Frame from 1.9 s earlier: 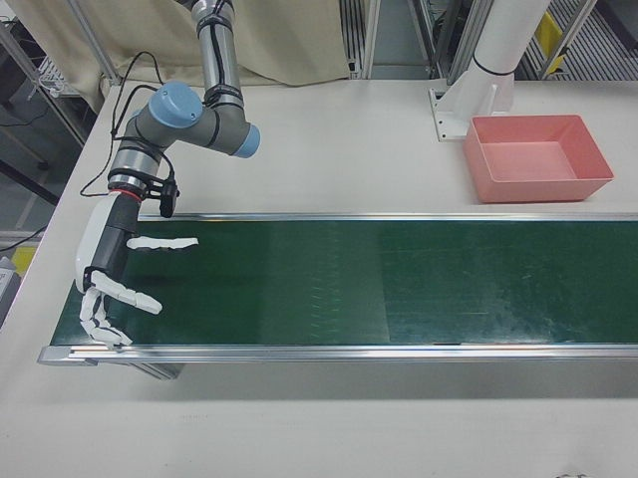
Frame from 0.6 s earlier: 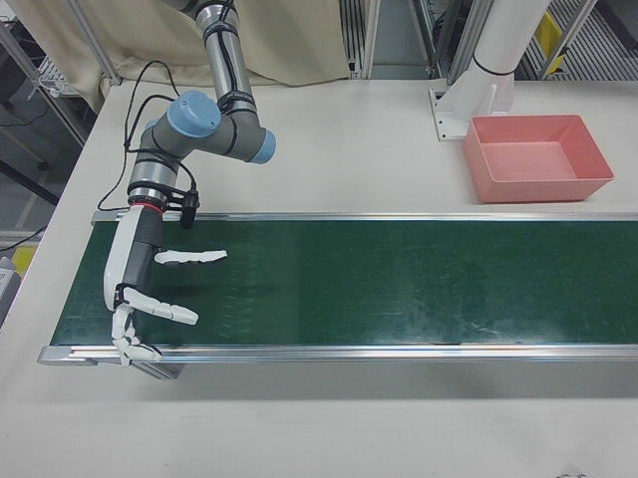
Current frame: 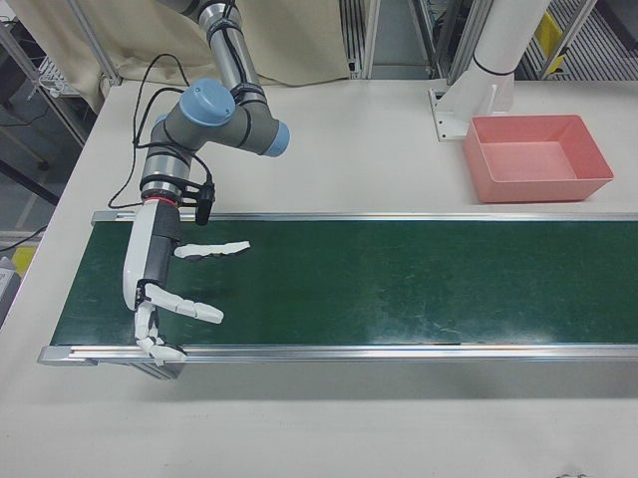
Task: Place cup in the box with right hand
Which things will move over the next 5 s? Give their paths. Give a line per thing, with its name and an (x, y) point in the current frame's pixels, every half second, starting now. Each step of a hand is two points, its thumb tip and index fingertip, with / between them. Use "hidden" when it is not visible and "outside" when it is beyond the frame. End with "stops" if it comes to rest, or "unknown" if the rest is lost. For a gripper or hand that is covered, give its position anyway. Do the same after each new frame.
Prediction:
blue plastic cup: hidden hidden hidden hidden hidden hidden hidden hidden hidden (634, 272) (617, 271)
white five-fingered robot hand: (249, 244)/(222, 318) (315, 241)/(297, 310) (380, 239)/(371, 302) (383, 237)/(373, 303) (357, 235)/(341, 310) (353, 233)/(338, 316) (358, 241)/(341, 321) (362, 245)/(344, 322) (362, 241)/(348, 319) (370, 239)/(358, 316) (375, 238)/(364, 314)

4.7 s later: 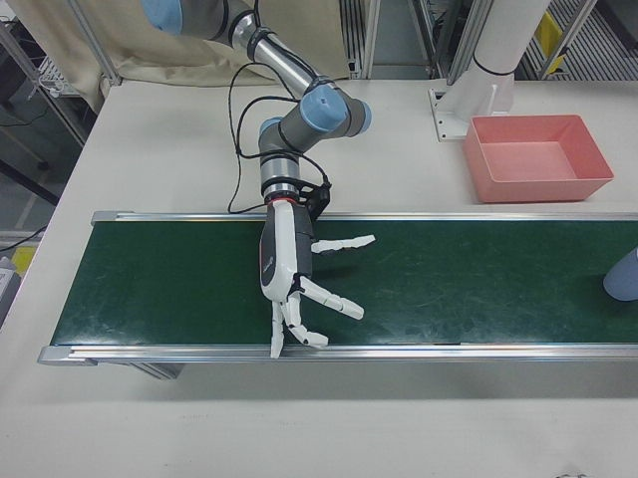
blue plastic cup: (634, 272) (604, 271) (573, 270) (538, 269) (503, 269) (467, 269) (432, 269) (398, 269) (376, 268) (354, 268) (346, 251)
white five-fingered robot hand: (374, 238)/(362, 315) (376, 237)/(366, 314) (379, 237)/(369, 313) (381, 237)/(372, 312) (384, 238)/(375, 311) (387, 238)/(379, 310) (392, 238)/(386, 308) (393, 238)/(390, 304) (372, 238)/(379, 294) (350, 238)/(367, 284) (341, 218)/(363, 263)

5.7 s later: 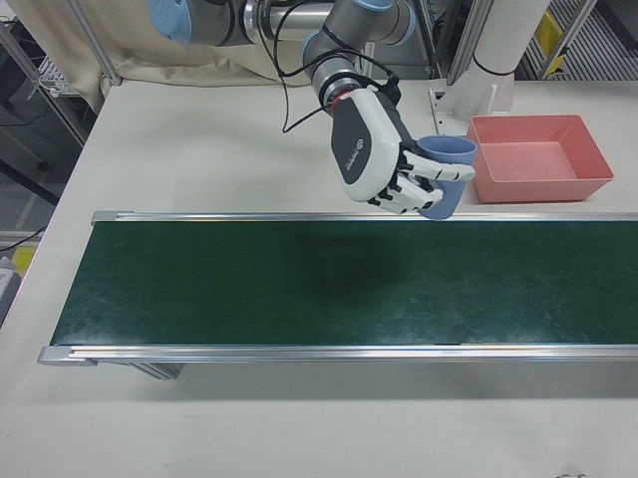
blue plastic cup: (445, 176) (504, 136) (557, 101) (553, 111) (547, 124) hidden hidden (544, 178) stops
white five-fingered robot hand: (443, 152)/(475, 173) (505, 113)/(535, 128) (559, 79)/(588, 89) (553, 93)/(581, 102) (545, 103)/(574, 125) (553, 108)/(584, 146) (572, 105)/(609, 141) (581, 91)/(630, 102) (445, 101)/(471, 133) (291, 110)/(285, 160) (134, 115)/(89, 176)

